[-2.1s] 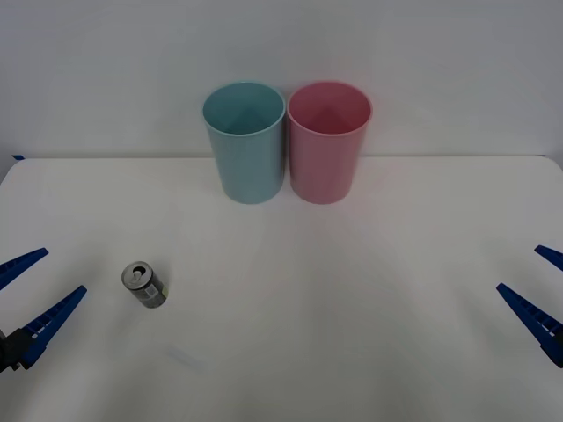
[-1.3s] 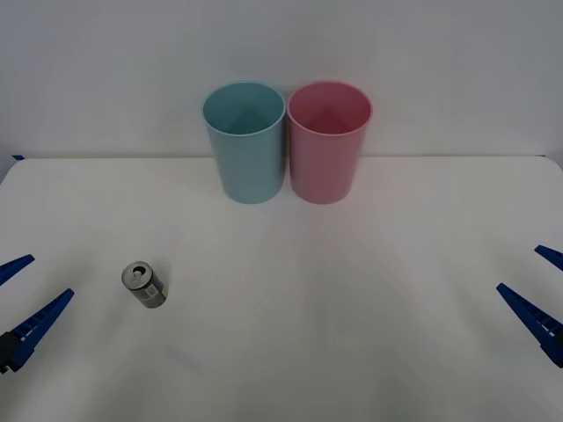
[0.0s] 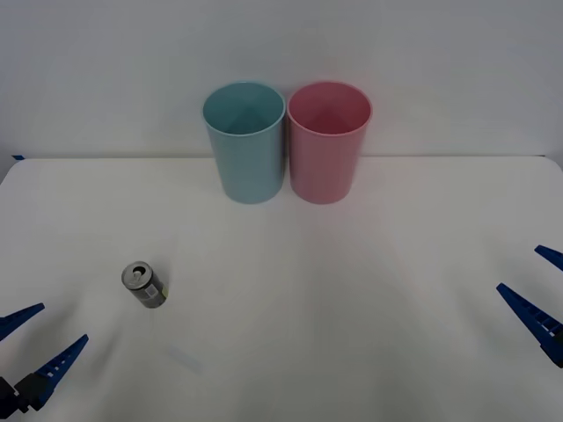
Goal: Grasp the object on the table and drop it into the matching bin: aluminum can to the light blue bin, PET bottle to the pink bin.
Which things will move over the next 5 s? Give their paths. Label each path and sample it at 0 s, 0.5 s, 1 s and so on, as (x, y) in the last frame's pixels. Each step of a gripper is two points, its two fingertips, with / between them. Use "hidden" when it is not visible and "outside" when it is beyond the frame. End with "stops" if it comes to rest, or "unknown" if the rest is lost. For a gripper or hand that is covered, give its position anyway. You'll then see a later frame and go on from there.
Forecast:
black aluminum can: (144, 285) (144, 285) (144, 285) (144, 285) (144, 285) (144, 285) (145, 286) (131, 284) (106, 266) (78, 221) (67, 168)
robot's left gripper: (83, 337)/(42, 308) (108, 325)/(71, 299) (133, 318)/(96, 291) (155, 309)/(117, 283) (173, 295)/(135, 271) (174, 290)/(141, 269) (161, 279)/(156, 276) (148, 276)/(146, 274) (122, 258)/(119, 256) (88, 208)/(85, 207) (81, 149)/(78, 148)

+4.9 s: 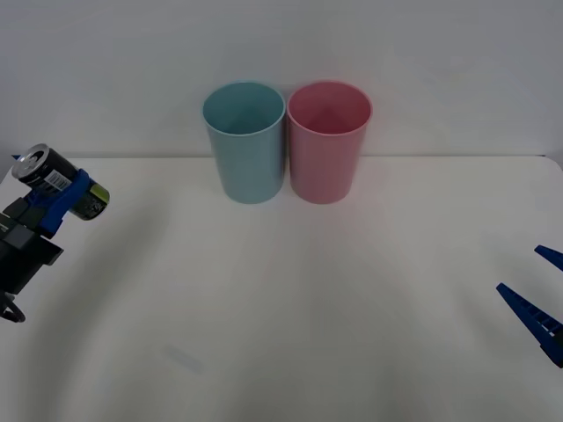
black aluminum can: (61, 182) (83, 130) (129, 91) (185, 67) (216, 82) (232, 128) hidden hidden hidden hidden hidden
robot's left gripper: (79, 167)/(76, 166) (92, 111)/(89, 110) (148, 81)/(145, 79) (206, 56)/(203, 55) (235, 47)/(232, 46) (246, 52)/(225, 43) (255, 57)/(214, 40) (229, 66)/(190, 49) (168, 104)/(129, 84) (75, 172)/(32, 147) (12, 248)/outside

